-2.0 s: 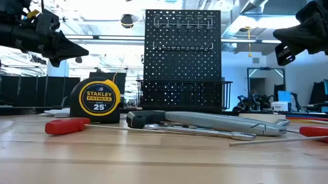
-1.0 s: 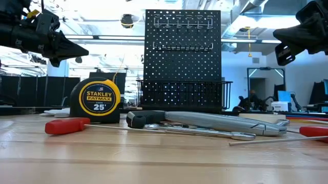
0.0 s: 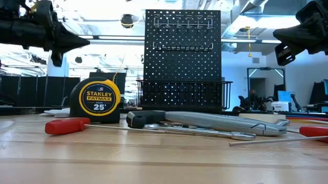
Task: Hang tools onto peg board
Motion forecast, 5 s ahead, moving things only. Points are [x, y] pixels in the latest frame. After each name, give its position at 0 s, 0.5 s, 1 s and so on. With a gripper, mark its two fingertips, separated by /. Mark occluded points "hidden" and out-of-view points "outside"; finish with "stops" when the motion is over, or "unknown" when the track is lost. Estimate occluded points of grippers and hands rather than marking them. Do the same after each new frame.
robot's left gripper: [90, 44]/[90, 44] [94, 29]/[94, 29] [111, 48]/[111, 48] [128, 20]/[130, 19] [129, 55]/[132, 54] [108, 48]/[110, 37] [84, 49]/[87, 41] [82, 63]/[84, 59] [90, 41]/[95, 40] [111, 13]/[114, 13] [100, 33]/[98, 31]
robot's right gripper: [275, 35]/[274, 36] [275, 35]/[274, 36] [275, 36]/[274, 36] [275, 35]/[274, 36] [275, 36]/[274, 36] [275, 36]/[274, 36] [275, 36]/[274, 36] [277, 5]/[276, 7] outside [252, 16]/[249, 21] [243, 31]/[239, 37]

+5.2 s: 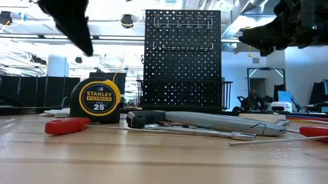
yellow and black tape measure: [95, 101] [95, 101] [95, 101] [96, 101] [110, 91] [141, 64] [145, 69] [144, 79] [145, 83] stops
robot's left gripper: [91, 56]/[91, 52] [85, 76]/[95, 74] [81, 90]/[94, 90] [90, 89]/[97, 88] [111, 69]/[114, 67] [143, 50]/[142, 49] [145, 60]/[143, 58] [142, 71]/[140, 71] [142, 75]/[140, 75] [143, 78]/[141, 79] [143, 72]/[141, 72]
robot's right gripper: [242, 33]/[238, 38] [242, 38]/[238, 43] [245, 37]/[240, 42] [245, 37]/[240, 43] [245, 37]/[240, 43] [245, 37]/[240, 43] [246, 41]/[241, 46] stops

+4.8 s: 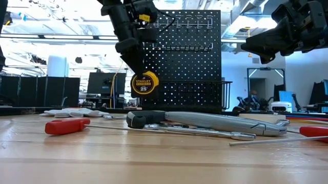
black utility knife: [148, 119] [148, 119] [148, 119] [148, 119] [148, 119] [143, 117] [135, 115] [138, 116] [140, 117] [142, 118] [146, 99]
silver utility knife: [225, 123] [225, 123] [225, 123] [225, 123] [225, 123] [225, 123] [225, 123] [230, 123] [234, 123] [238, 124] [238, 124]
robot's left gripper: [142, 76]/[140, 77] [145, 67]/[143, 67] [131, 48]/[129, 50] [113, 51]/[117, 53] [108, 86]/[114, 91] [93, 86]/[99, 94] [86, 83]/[92, 88] stops
robot's right gripper: [246, 41]/[241, 46] [246, 41]/[241, 46] [246, 41]/[241, 47] [257, 25]/[248, 32] [204, 55]/[193, 60] [169, 107]/[154, 101] [152, 115]/[146, 112] [150, 87]/[148, 87] [155, 110]/[148, 108] [152, 115]/[149, 114] [155, 118]/[150, 115]

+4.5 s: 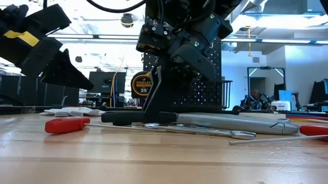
black utility knife: [142, 118] [146, 99] [149, 80] [152, 61] [177, 73] [197, 83] [196, 89] [197, 100] [197, 103] [197, 105] [197, 106]
robot's left gripper: [86, 83]/[92, 88] [86, 83]/[93, 88] [86, 83]/[93, 87] [87, 83]/[93, 87] [91, 80]/[98, 83] [98, 77]/[105, 81] stops
robot's right gripper: [152, 115]/[149, 114] [155, 118]/[150, 115] [150, 127]/[147, 125] [154, 61]/[152, 61] [191, 53]/[191, 52] [190, 85]/[189, 83] [191, 86]/[190, 84] [194, 83]/[193, 82] [194, 71]/[193, 69] [202, 38]/[200, 38] [233, 33]/[225, 37]

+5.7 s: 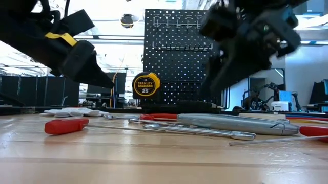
silver utility knife: [238, 124] [238, 125] [239, 124] [240, 123] [222, 85] [206, 60] [199, 70] [196, 76] [199, 84] [198, 103] [198, 104]
robot's left gripper: [103, 82]/[113, 86] [105, 86]/[117, 88] [105, 86]/[117, 88] [113, 79]/[127, 77] [113, 76]/[127, 76] stops
robot's right gripper: [215, 91]/[201, 95] [227, 123]/[211, 121] [230, 81]/[217, 87] [251, 140]/[237, 132] [240, 115]/[233, 112] [203, 60]/[202, 58] [195, 73]/[194, 70] [199, 78]/[199, 75] [200, 81]/[200, 78] [200, 80]/[200, 77] [205, 42]/[203, 41]

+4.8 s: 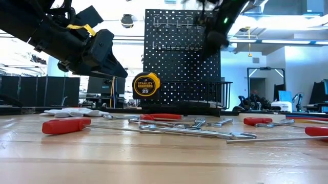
roll of masking tape: [262, 119] [262, 119] [262, 119] [262, 119] [261, 118] [247, 103] [243, 63] [245, 29] [249, 29] [252, 27] [253, 25]
robot's left gripper: [113, 76]/[127, 76] [113, 75]/[126, 76] [114, 72]/[128, 71] [118, 70]/[131, 70] [118, 69]/[131, 70] [122, 80]/[136, 78] [170, 43]/[171, 45] [218, 18]/[222, 30] [221, 25]/[225, 32] [228, 27]/[230, 28] [229, 28]/[230, 28]
robot's right gripper: [200, 62]/[200, 60] [225, 24]/[222, 24] [260, 68]/[256, 67] [263, 105]/[257, 104] [276, 119]/[271, 118] [265, 116]/[263, 115] [248, 60]/[243, 62] [276, 16]/[267, 19] [278, 15]/[269, 19] [280, 13]/[270, 17] [278, 5]/[263, 13]

